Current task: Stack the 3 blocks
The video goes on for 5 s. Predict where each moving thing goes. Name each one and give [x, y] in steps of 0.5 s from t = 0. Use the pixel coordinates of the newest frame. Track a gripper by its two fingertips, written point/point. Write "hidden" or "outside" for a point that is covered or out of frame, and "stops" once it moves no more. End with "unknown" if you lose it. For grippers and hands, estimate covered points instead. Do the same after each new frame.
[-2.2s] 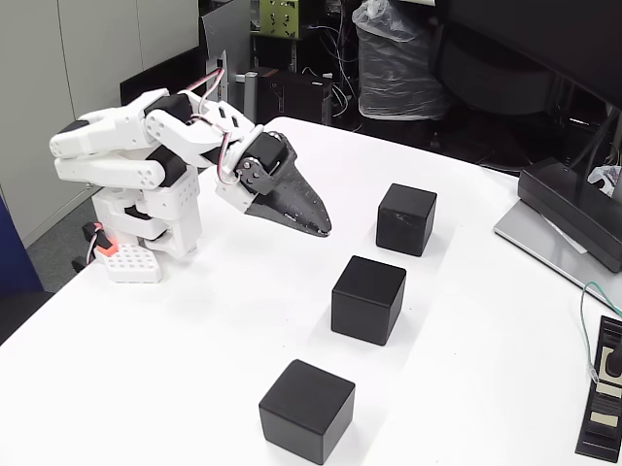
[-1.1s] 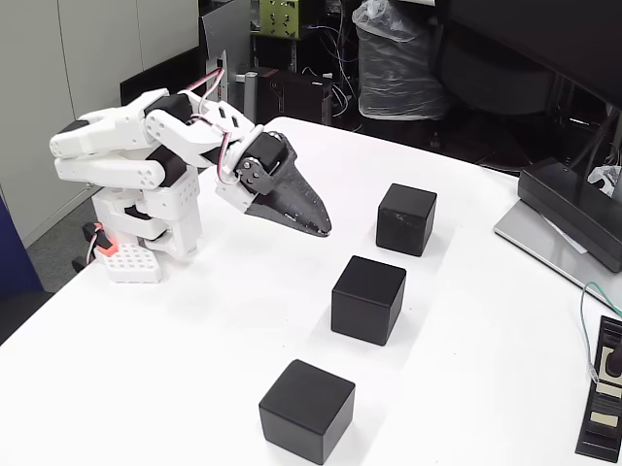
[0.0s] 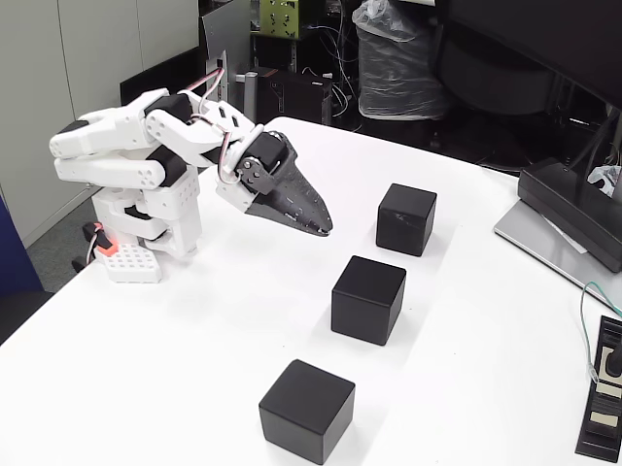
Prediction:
black cube: [307, 411] [307, 411] [307, 411] [307, 411] [307, 411] [307, 411] [306, 410] [300, 409] [290, 405] [280, 402] [363, 339]
gripper: [330, 232]/[331, 232] [333, 235]/[350, 215] [309, 177]/[327, 145] [292, 128]/[316, 94] [281, 181]/[319, 167] [244, 298]/[331, 315] [246, 385]/[329, 414] [245, 396]/[319, 426] [246, 399]/[294, 419] [251, 402]/[302, 422] [333, 353]/[393, 364]

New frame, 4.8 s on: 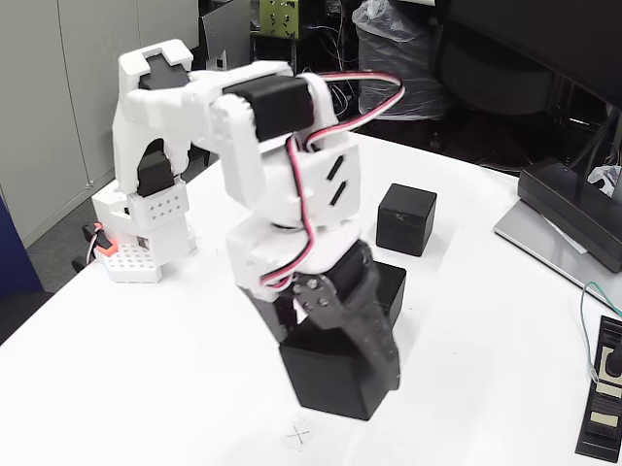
black cube: [338, 367] [411, 282] [420, 209] [399, 147] [388, 143] [396, 163] [397, 170] [398, 172] [400, 176] stops
gripper: [297, 373]/[355, 390] [389, 302]/[446, 305] [413, 203]/[467, 193] [377, 165]/[423, 156] [367, 159]/[409, 152] [375, 176]/[416, 171] [377, 185]/[417, 181] [377, 185]/[417, 181] [377, 184]/[425, 179] [376, 183]/[429, 178] [374, 153]/[429, 142]

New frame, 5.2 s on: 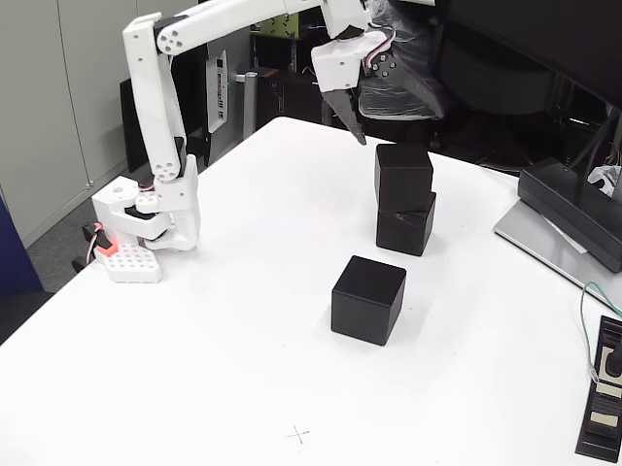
black cube: [368, 299] [368, 299] [368, 299] [363, 297] [355, 295] [357, 294] [366, 288] [382, 257] [416, 174] [406, 75] [388, 87]
gripper: [370, 145]/[424, 130] [334, 219]/[404, 214] [309, 277]/[377, 279] [317, 307]/[381, 307] [329, 297]/[388, 300] [337, 292]/[379, 293] [337, 292]/[378, 293] [356, 255]/[402, 256] [396, 187]/[446, 174] [385, 92]/[423, 66] [364, 93]/[400, 74]

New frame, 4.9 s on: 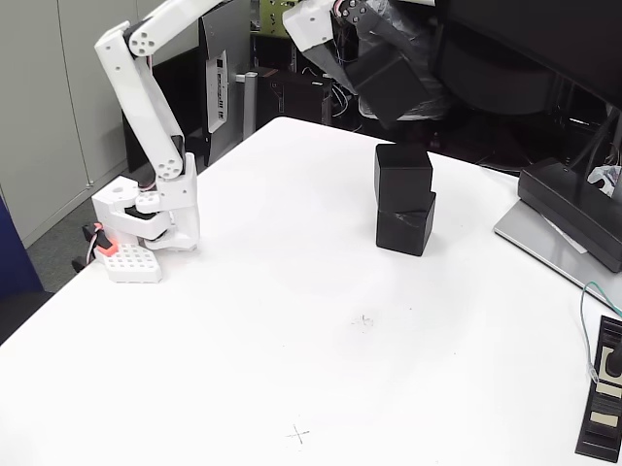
black cube: [389, 85] [387, 94] [390, 108] [394, 127] [394, 126] [393, 124] [391, 122] [393, 123] [398, 130] [402, 136] [402, 136]
gripper: [365, 94]/[400, 75] [365, 104]/[401, 87] [370, 119]/[409, 106] [371, 132]/[411, 121] [371, 132]/[411, 121] [371, 132]/[411, 121] [365, 121]/[402, 109] [368, 126]/[407, 115] [368, 125]/[420, 110] [368, 125]/[421, 109] [363, 70]/[393, 51]

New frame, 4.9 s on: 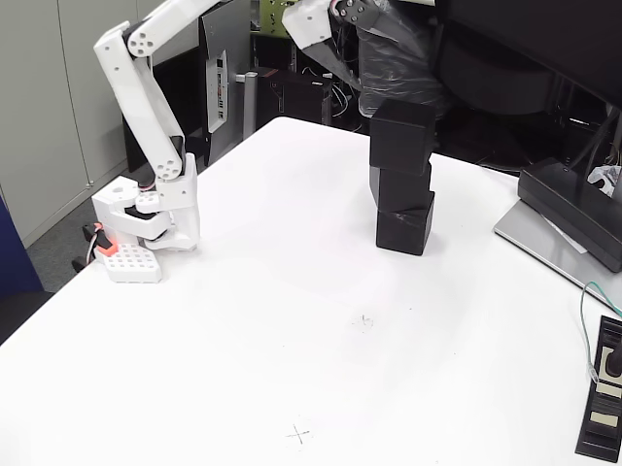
gripper: [367, 87]/[408, 66] [322, 9]/[323, 9] outside [289, 61]/[289, 61] [319, 173]/[319, 173] [322, 216]/[322, 216] [318, 229]/[318, 229] [318, 229]/[318, 229] [317, 232]/[317, 232] [312, 241]/[312, 241] [312, 241]/[312, 241]

